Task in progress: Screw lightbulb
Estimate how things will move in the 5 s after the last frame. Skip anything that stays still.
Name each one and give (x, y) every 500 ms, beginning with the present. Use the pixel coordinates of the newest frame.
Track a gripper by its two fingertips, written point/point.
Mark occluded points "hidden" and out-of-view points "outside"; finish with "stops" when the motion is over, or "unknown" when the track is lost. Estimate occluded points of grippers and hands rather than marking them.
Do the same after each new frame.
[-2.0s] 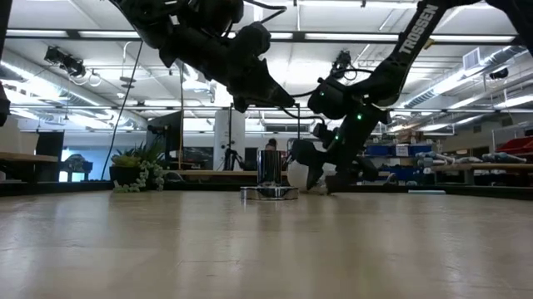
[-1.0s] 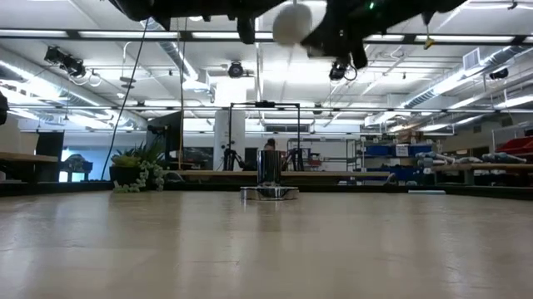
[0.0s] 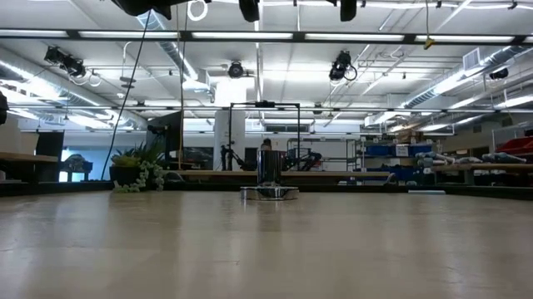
white light bulb: hidden hidden hidden hidden hidden (282, 12) (289, 73) (278, 87) (276, 108) (274, 121) (274, 121)
robot's left gripper: outside outside outside outside outside (288, 29)/(288, 19) (296, 87)/(298, 83) (283, 99)/(285, 95) (276, 126)/(280, 124) (277, 134)/(281, 132) (277, 135)/(281, 133)
robot's right gripper: outside outside outside outside outside outside outside (293, 2)/(293, 2) (262, 23)/(263, 24) (255, 47)/(255, 47) (268, 80)/(268, 80)

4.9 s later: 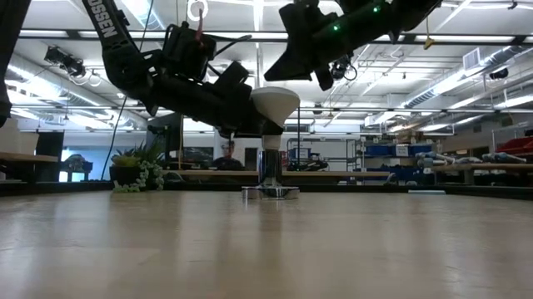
robot's left gripper: (277, 134)/(281, 133) (276, 135)/(281, 133) (275, 136)/(280, 133) (270, 134)/(275, 132) (264, 135)/(269, 133) (254, 130)/(258, 126) (254, 120)/(259, 115) (261, 127)/(266, 122) (257, 129)/(263, 125) (245, 112)/(250, 106) (251, 105)/(253, 102)
robot's right gripper: (266, 77)/(267, 77) (270, 89)/(271, 89) (264, 99)/(265, 99) stops

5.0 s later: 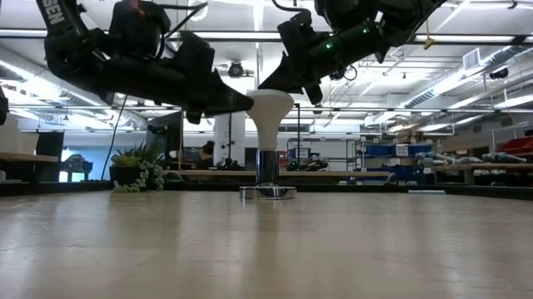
robot's left gripper: (251, 105)/(253, 102) (248, 108)/(249, 108) (245, 104)/(245, 104) (251, 94)/(251, 94) (259, 103)/(259, 103) (253, 97)/(253, 97) (260, 85)/(260, 85) (259, 101)/(259, 101) (254, 106)/(254, 106) (244, 114)/(244, 114) (249, 152)/(249, 152)

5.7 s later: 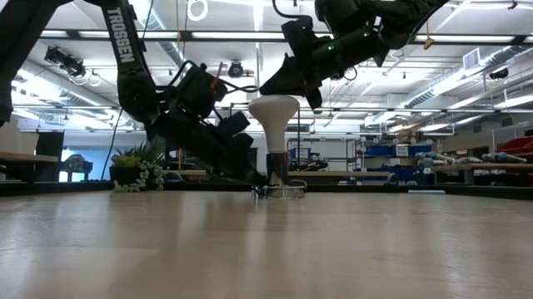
robot's left gripper: (265, 187)/(265, 187) (268, 190)/(268, 190) (269, 190)/(269, 190) (269, 189)/(269, 189) (270, 188)/(270, 188) (264, 174)/(265, 174) (272, 127)/(272, 127) (280, 113)/(280, 113) (279, 112)/(279, 112) (279, 99)/(279, 98) (274, 83)/(274, 83)
robot's right gripper: (262, 100)/(262, 101) (268, 98)/(269, 98) (265, 91)/(265, 92) (265, 85)/(265, 87) (265, 78)/(267, 82) (284, 59)/(285, 62) (290, 85)/(290, 85) (288, 104)/(288, 104) (290, 107)/(290, 107) stops

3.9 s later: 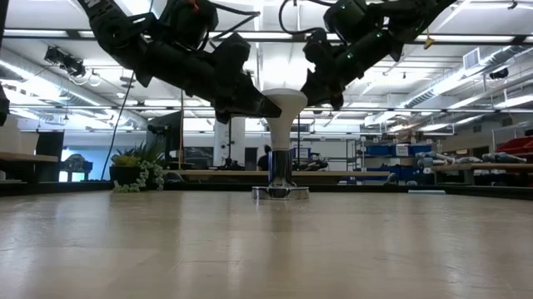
robot's left gripper: (280, 113)/(280, 113) (279, 98)/(279, 97) (275, 86)/(275, 86) (270, 92)/(271, 92) (267, 99)/(267, 98) (260, 108)/(260, 108) (254, 114)/(254, 114) (264, 97)/(265, 97) (272, 90)/(272, 90) (275, 102)/(275, 102) (277, 101)/(277, 100)
robot's right gripper: (290, 106)/(290, 107) (291, 108)/(291, 108) (290, 107)/(291, 108) (290, 107)/(290, 107) (291, 108)/(292, 108) (301, 116)/(301, 116) (304, 101)/(305, 102) (297, 90)/(297, 90) (287, 97)/(287, 98) (283, 102)/(284, 102) (287, 107)/(287, 108)

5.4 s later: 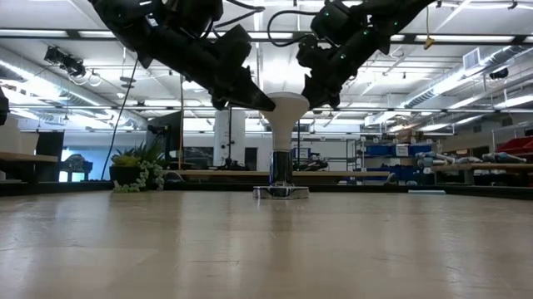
robot's left gripper: (273, 108)/(273, 107) (267, 116)/(267, 116) (258, 107)/(258, 106) (271, 102)/(271, 101) (269, 106)/(269, 105) (263, 113)/(263, 113) (258, 119)/(259, 119) (268, 109)/(268, 109) (283, 93)/(283, 93) (282, 103)/(282, 103) (278, 110)/(278, 110)
robot's right gripper: (292, 112)/(292, 113) (303, 121)/(304, 121) (300, 98)/(300, 99) (284, 107)/(285, 107) (291, 113)/(292, 113) (309, 113)/(309, 113) (311, 102)/(311, 102) (297, 92)/(297, 92) (288, 107)/(288, 107) (290, 109)/(290, 109) (298, 116)/(298, 117)

